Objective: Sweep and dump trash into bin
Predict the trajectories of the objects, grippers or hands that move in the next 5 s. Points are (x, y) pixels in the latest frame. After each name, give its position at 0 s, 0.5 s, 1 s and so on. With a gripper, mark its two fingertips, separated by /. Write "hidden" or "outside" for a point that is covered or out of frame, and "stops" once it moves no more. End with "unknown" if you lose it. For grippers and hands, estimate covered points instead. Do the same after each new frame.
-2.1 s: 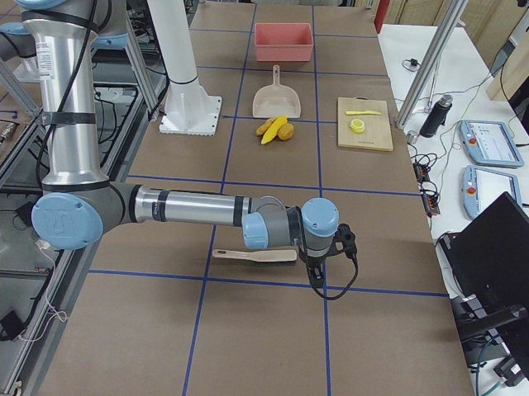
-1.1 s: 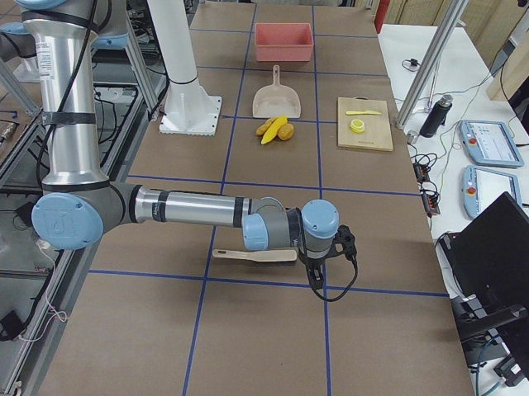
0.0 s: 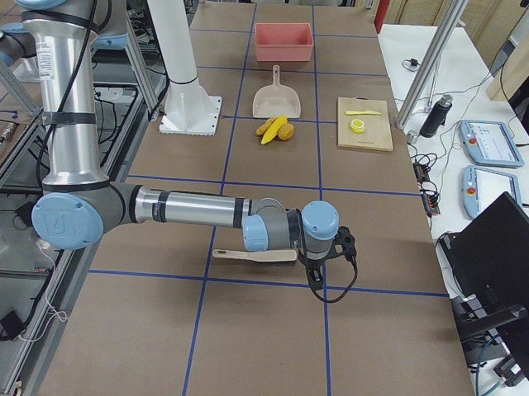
robot's left gripper: outside/(286, 4) (302, 13)/(295, 18) (313, 28)/(301, 31) (314, 38)/(300, 40) (311, 45)/(294, 46) (306, 48)/(289, 49) (300, 56)/(282, 56) (291, 69)/(273, 69) (288, 72)/(270, 72) (289, 78)/(272, 78) (285, 82)/(269, 82)
robot's right gripper: (305, 255)/(312, 284) (304, 260)/(310, 288) (303, 273)/(309, 302) (305, 273)/(313, 301) (298, 266)/(306, 292) (276, 255)/(280, 282) (262, 235)/(261, 260) (245, 238)/(243, 262) (240, 242)/(238, 264) (236, 242)/(235, 264) (232, 243)/(230, 268)

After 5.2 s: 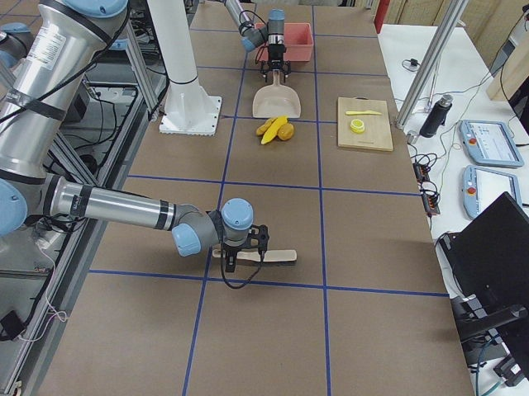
beige hand brush with black bristles: (255, 257) (255, 251) (256, 243) (259, 217) (263, 192) (264, 173) (264, 155) (264, 140) (262, 129) (261, 121) (261, 113)
yellow toy corn cob: (274, 130) (274, 130) (274, 130) (274, 130) (274, 130) (274, 129) (274, 129) (276, 126) (280, 120) (280, 113) (278, 106)
tan toy ginger root: (265, 126) (265, 126) (265, 126) (265, 126) (265, 126) (265, 126) (265, 126) (264, 125) (261, 120) (255, 117) (248, 116)
robot's right gripper: (232, 242)/(230, 266) (227, 251)/(227, 260) (228, 242)/(227, 249) (233, 215)/(233, 222) (234, 190)/(234, 196) (238, 164)/(238, 169) (239, 143)/(239, 148) (233, 134)/(233, 139) (232, 123)/(232, 127) (230, 115)/(230, 119) (232, 107)/(231, 111)

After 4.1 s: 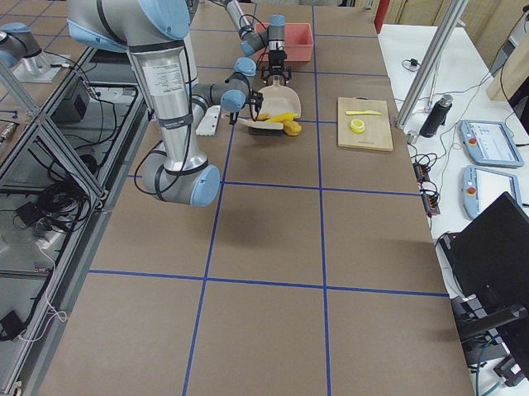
beige hand brush with black bristles: (261, 126) (261, 119) (260, 111) (269, 110) (279, 110) (287, 114) (289, 126) (285, 125) (279, 117) (278, 108) (277, 102)
yellow toy corn cob: (281, 118) (280, 111) (278, 105) (278, 103) (278, 102) (279, 102) (280, 105) (280, 105) (280, 103) stops
orange-brown toy potato: (292, 128) (291, 127) (291, 127) (291, 127) (291, 127) (291, 127) (291, 127) (291, 122) (290, 115) (289, 109) (288, 109)
tan toy ginger root: (260, 119) (253, 117) (246, 115) stops
robot's right gripper: (232, 120)/(231, 124) (231, 113)/(230, 117) (232, 105)/(232, 109) (235, 97)/(235, 101) (245, 95)/(244, 99) (260, 108)/(259, 112) (264, 123)/(264, 127) (260, 123)/(260, 127) (253, 114)/(253, 117) (251, 105)/(251, 109) (251, 98)/(250, 102)

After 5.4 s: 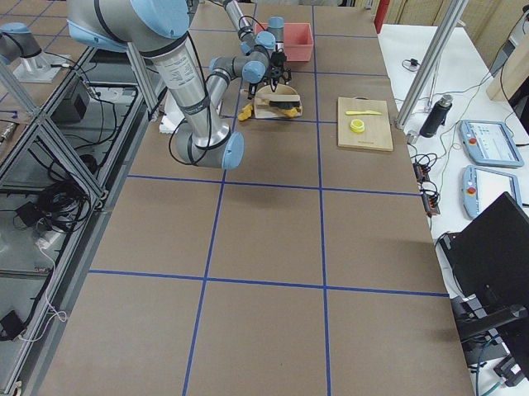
beige hand brush with black bristles: (276, 99) (282, 100) (287, 102) (286, 105) (279, 111) (273, 116) (270, 105) (273, 95) (275, 85) (282, 85) (291, 97)
beige dustpan: (277, 97) (277, 97) (277, 97) (277, 97) (277, 97) (277, 97) (277, 97) (276, 95) (274, 94) (272, 92) (269, 91)
orange-brown toy potato: (288, 111) (288, 112) (287, 113) (287, 114) (286, 113) (286, 113) (292, 108) (290, 114) (287, 121) (284, 126) (279, 129)
robot's left gripper: (285, 91)/(269, 92) (285, 91)/(269, 91) (283, 92)/(271, 92) (281, 93)/(274, 93) (280, 93)/(275, 93) (279, 93)/(276, 93) (278, 92)/(277, 92) (278, 92)/(277, 92) (277, 89)/(277, 89) (275, 86)/(275, 86) (276, 83)/(275, 83)
robot's right gripper: (250, 94)/(249, 98) (249, 88)/(248, 92) (259, 86)/(258, 90) (261, 115)/(261, 120) (253, 124)/(253, 128) (245, 114)/(245, 118) (243, 103)/(243, 107) (245, 92)/(244, 96) (247, 78)/(246, 82) (256, 81)/(256, 85) (264, 97)/(264, 101)

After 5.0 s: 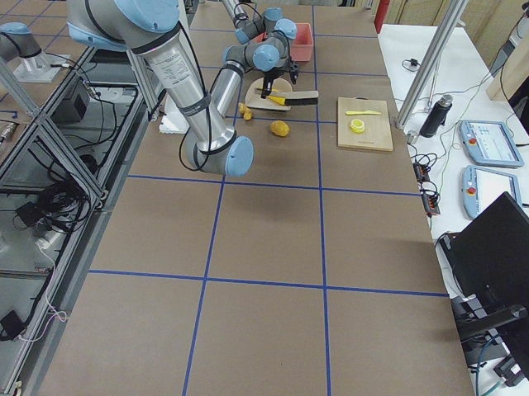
beige hand brush with black bristles: (292, 97) (286, 110) (279, 120) (272, 127) (266, 131) (265, 126) (265, 121) (265, 113) (268, 101) (269, 92) (270, 85)
beige dustpan: (269, 91) (267, 90) (267, 90) (269, 90) (273, 90) (278, 91) (283, 92) stops
yellow toy corn cob: (275, 98) (274, 96) (274, 94) (276, 94) (280, 94) (284, 96) (288, 97) stops
orange-brown toy potato: (279, 129) (279, 129) (279, 129) (279, 128) (279, 127) (280, 122) (280, 117) (279, 110) (277, 101) (274, 97) (272, 96)
robot's left gripper: (276, 84)/(275, 84) (275, 82)/(275, 82) (275, 82)/(275, 82) (276, 82)/(275, 82) (281, 80)/(281, 80) (290, 81)/(289, 81) (294, 84)/(293, 84) stops
robot's right gripper: (264, 96)/(263, 100) (260, 107)/(260, 111) (250, 116)/(250, 120) (246, 125)/(246, 128) (238, 128)/(238, 132) (234, 125)/(234, 129) (237, 117)/(237, 121) (240, 107)/(240, 111) (243, 95)/(243, 99) (245, 85)/(244, 89) (246, 75)/(245, 78)

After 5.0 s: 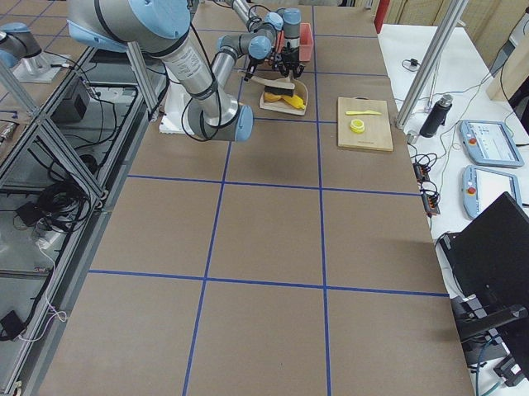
beige hand brush with black bristles: (270, 85) (269, 81) (268, 77) (264, 86) (258, 104) (257, 105) (256, 107) (253, 108) (242, 107) (230, 106) (228, 107)
beige dustpan: (284, 93) (284, 93) (283, 93) (282, 93) (282, 92) (280, 92) (278, 91) (276, 91) (276, 91) (275, 91) (271, 91)
yellow toy corn cob: (290, 99) (289, 98) (288, 98) (287, 97) (287, 97) (285, 97) (283, 96) (281, 96) (280, 95) (279, 95) (275, 95)
orange-brown toy potato: (272, 97) (271, 96) (271, 96) (270, 95) (269, 94) (267, 93) (265, 93) (264, 92) stops
robot's right gripper: (246, 75)/(245, 79) (247, 69)/(245, 72) (241, 65)/(240, 68) (235, 83)/(233, 86) (232, 89)/(230, 92) (224, 92)/(222, 95) (227, 94)/(225, 97) (223, 96)/(222, 100) (207, 102)/(208, 107) (204, 109)/(207, 113) (206, 112)/(209, 116)

